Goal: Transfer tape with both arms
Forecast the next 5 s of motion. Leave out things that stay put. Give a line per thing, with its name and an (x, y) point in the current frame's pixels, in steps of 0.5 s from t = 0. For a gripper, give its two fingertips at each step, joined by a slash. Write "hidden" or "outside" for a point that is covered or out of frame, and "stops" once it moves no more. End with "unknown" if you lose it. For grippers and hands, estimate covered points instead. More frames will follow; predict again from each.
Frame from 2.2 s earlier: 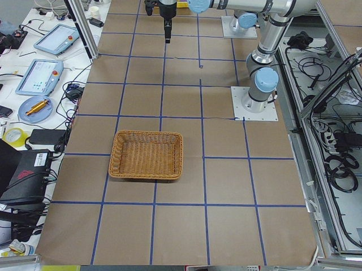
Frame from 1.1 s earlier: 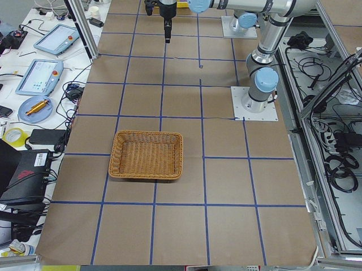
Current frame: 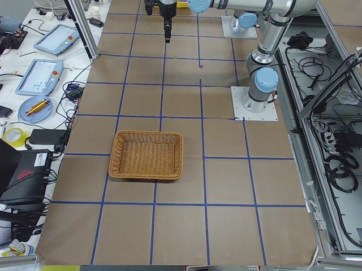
robot's right gripper: outside outside outside outside outside outside (168, 6)/outside (169, 4)/(171, 2) outside (163, 6)/(164, 4) (168, 35)/(170, 33)

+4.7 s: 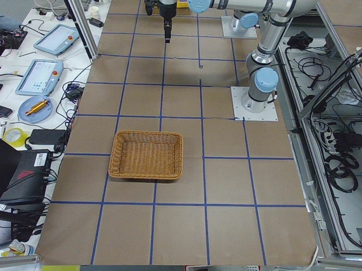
yellow tape roll: hidden (178, 41) (179, 46) (179, 52) (179, 56) (179, 56) (179, 56) (179, 56) (179, 56) (177, 56) (172, 57)
robot's left gripper: (168, 43)/(168, 32) (168, 44)/(168, 32) (168, 43)/(168, 32) (168, 43)/(168, 32) (168, 43)/(168, 31) (165, 47)/(164, 36) (170, 55)/(171, 45) (177, 55)/(179, 45) (177, 60)/(178, 51) (178, 63)/(179, 55) (176, 62)/(176, 60)
robot's right gripper: (163, 15)/(165, 14) (172, 44)/(174, 43) (175, 58)/(177, 57) (170, 57)/(176, 52) (164, 30)/(171, 24) (169, 5)/outside (173, 2)/outside (174, 0)/outside outside stops

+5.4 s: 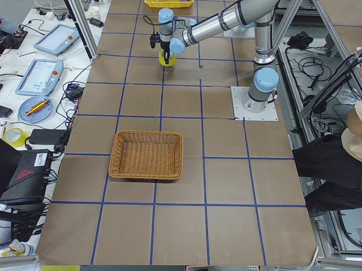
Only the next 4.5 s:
yellow tape roll: (167, 58) (160, 86) (152, 113) (149, 124) (146, 136) (143, 147) stops
robot's left gripper: (167, 65)/(167, 63) (151, 81)/(152, 79) (147, 123)/(148, 119) (136, 148)/(138, 145) (136, 153)/(138, 150) (133, 157)/(140, 146) (126, 141)/(136, 129) (131, 94)/(139, 83) (152, 54)/(156, 42) (170, 42)/(170, 31)

